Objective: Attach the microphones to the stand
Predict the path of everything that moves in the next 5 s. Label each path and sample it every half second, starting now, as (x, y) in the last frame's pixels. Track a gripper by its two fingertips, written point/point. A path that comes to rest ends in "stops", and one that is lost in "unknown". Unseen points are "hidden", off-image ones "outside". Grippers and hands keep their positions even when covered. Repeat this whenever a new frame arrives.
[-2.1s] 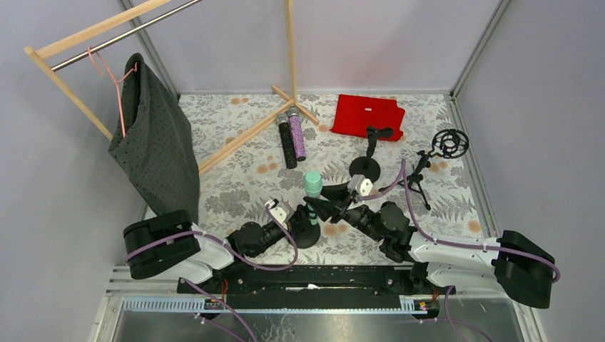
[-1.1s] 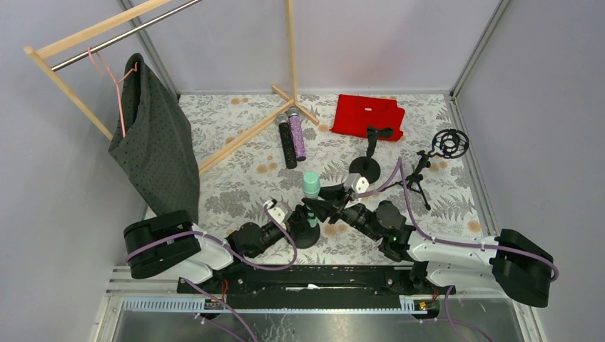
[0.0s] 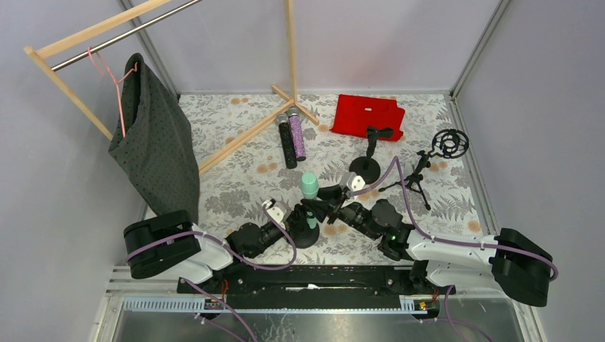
mint green microphone: (310, 197) (310, 198) (312, 199) (314, 200) (306, 181) (310, 182) (314, 184) (304, 182) (296, 183) (294, 184) (300, 183)
black round-base microphone stand: (304, 228) (304, 228) (304, 227) (304, 227) (307, 216) stops
robot's left gripper: (306, 212)/(309, 214) (306, 212)/(308, 214) (306, 212)/(309, 214) (307, 212)/(310, 214) (306, 199)/(309, 200) (308, 199)/(311, 200) (309, 200)/(313, 202) (309, 200)/(312, 202) (309, 201)/(312, 202) (309, 202)/(313, 203) (304, 201)/(320, 209)
robot's right gripper: (302, 201)/(308, 192) (302, 202)/(308, 193) (302, 202)/(309, 193) (302, 211)/(314, 194) (313, 201)/(331, 188) (305, 194)/(325, 182) (304, 192)/(317, 185) (301, 192)/(314, 183) (299, 194)/(310, 182) (301, 195)/(311, 183) (305, 195)/(315, 185)

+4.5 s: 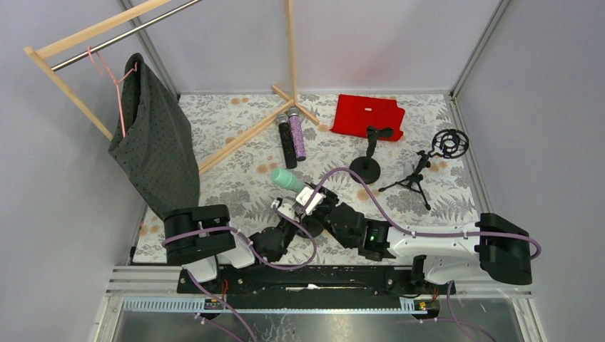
mint green microphone: (294, 184) (300, 183) (302, 183) (303, 181) (306, 161) (312, 133) (317, 113) (322, 107) stops
black round-base microphone stand: (306, 215) (306, 215) (306, 215) (307, 215) (308, 196) (313, 170) (319, 151) (324, 143) stops
robot's left gripper: (309, 202)/(313, 203) (306, 201)/(318, 207) (296, 204)/(320, 218) (276, 202)/(300, 214) (265, 206)/(291, 216) (258, 204)/(285, 211) (259, 207)/(286, 215) (260, 205)/(286, 213) (259, 205)/(286, 212) (258, 205)/(285, 211) (268, 204)/(294, 211)
robot's right gripper: (301, 195)/(311, 183) (305, 196)/(315, 185) (306, 194)/(317, 184) (306, 194)/(317, 184) (309, 173)/(321, 163) (315, 145)/(327, 136) (319, 124)/(330, 116) (324, 117)/(334, 110) (320, 115)/(334, 106) (325, 108)/(343, 97) (360, 125)/(381, 119)

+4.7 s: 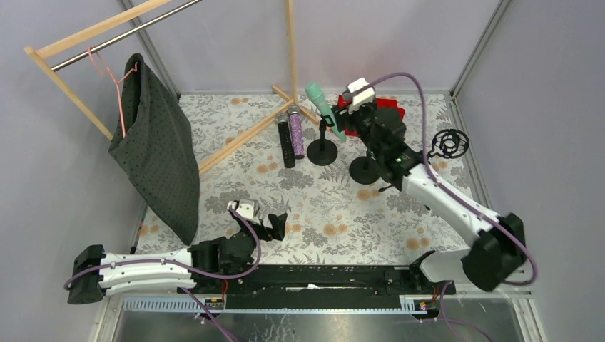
black round-base microphone stand: (369, 158) (369, 158) (369, 158) (369, 158) (368, 158) (365, 159) (351, 177) (328, 204) (321, 213) stops
robot's left gripper: (259, 206)/(285, 212) (270, 192)/(295, 196) (270, 183)/(295, 188) (263, 193)/(289, 200) (255, 197)/(281, 203) (256, 197)/(282, 203) (256, 197)/(282, 203) (254, 197)/(281, 201) (256, 185)/(282, 183) (265, 155)/(287, 148) (271, 142)/(287, 137)
robot's right gripper: (334, 106)/(354, 95) (364, 149)/(385, 146) (357, 172)/(375, 172) (363, 156)/(378, 157) (365, 151)/(373, 151) (362, 152)/(369, 151) (349, 170)/(356, 167) (320, 204)/(325, 199) (316, 211)/(331, 196) (334, 211)/(350, 197) (342, 216)/(360, 206)

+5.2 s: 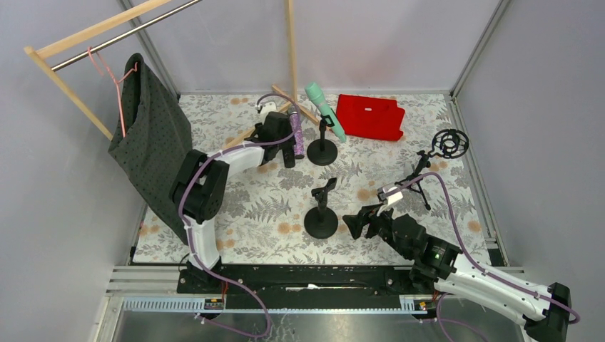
black glitter microphone with silver head: (286, 141) (283, 141) (278, 147) (271, 152) (269, 154) (278, 151) (292, 153) (299, 159) (300, 164) (300, 164) (304, 169)
robot's left gripper: (274, 141)/(290, 136) (275, 149)/(289, 146) (273, 159)/(282, 157) (274, 171)/(284, 171) (264, 167)/(273, 170) (274, 169)/(281, 174) (292, 167)/(297, 174) (296, 176)/(299, 185) (297, 177)/(300, 186) (298, 177)/(301, 185) (297, 176)/(303, 192)
robot's right gripper: (344, 216)/(361, 208) (346, 218)/(364, 210) (347, 217)/(366, 210) (353, 213)/(372, 208) (353, 184)/(380, 181) (325, 164)/(353, 155) (290, 155)/(311, 145) (286, 144)/(302, 138) (297, 151)/(315, 144) (297, 149)/(312, 143) (299, 153)/(308, 149)

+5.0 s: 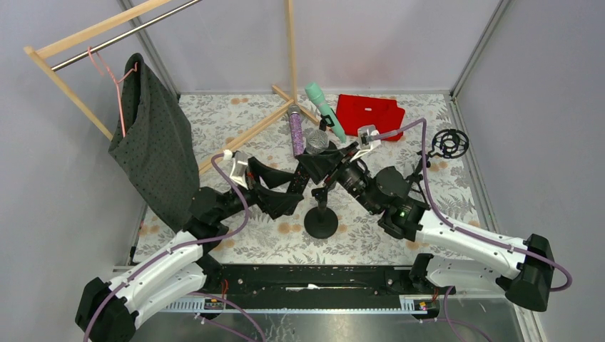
black round-base microphone stand: (321, 213) (321, 213) (321, 213) (321, 213) (321, 213) (320, 214) (315, 219) stops
black glitter microphone with silver head: (304, 169) (351, 173) (375, 179) (373, 182) (371, 184) (369, 185) (359, 188) (341, 193) (349, 191) stops
robot's left gripper: (296, 175)/(303, 194) (288, 164)/(301, 183) (307, 173)/(326, 192) (316, 177)/(340, 197) (320, 185)/(333, 196) (317, 188)/(329, 200) (315, 199)/(323, 215) (318, 200)/(325, 216) (312, 189)/(326, 215) (310, 189)/(328, 212) (312, 196)/(323, 210)
robot's right gripper: (300, 154)/(309, 150) (352, 153)/(361, 147) (370, 164)/(383, 162) (366, 168)/(379, 166) (365, 169)/(378, 167) (365, 169)/(377, 168) (348, 181)/(359, 173) (327, 192)/(335, 180) (333, 189)/(341, 176) (340, 186)/(349, 174) (340, 187)/(349, 175)

